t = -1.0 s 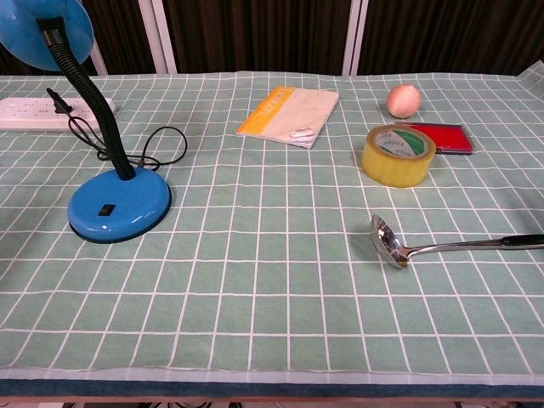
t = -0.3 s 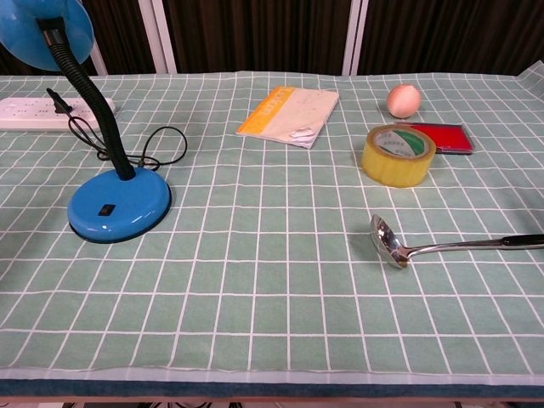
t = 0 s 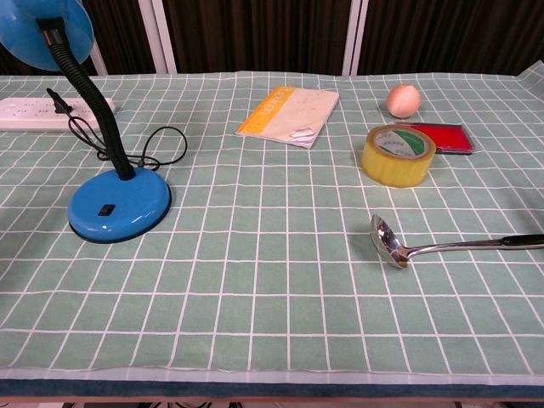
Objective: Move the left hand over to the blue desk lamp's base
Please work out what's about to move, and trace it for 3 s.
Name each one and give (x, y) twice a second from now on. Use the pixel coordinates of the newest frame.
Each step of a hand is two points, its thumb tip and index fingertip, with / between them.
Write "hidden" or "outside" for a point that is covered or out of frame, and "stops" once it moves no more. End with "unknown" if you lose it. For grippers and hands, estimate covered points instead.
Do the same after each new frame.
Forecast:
left robot hand: outside outside (7, 210)/(60, 173) (48, 225)/(97, 199) (62, 232)/(110, 211) (62, 229)/(107, 209) (53, 215)/(94, 196)

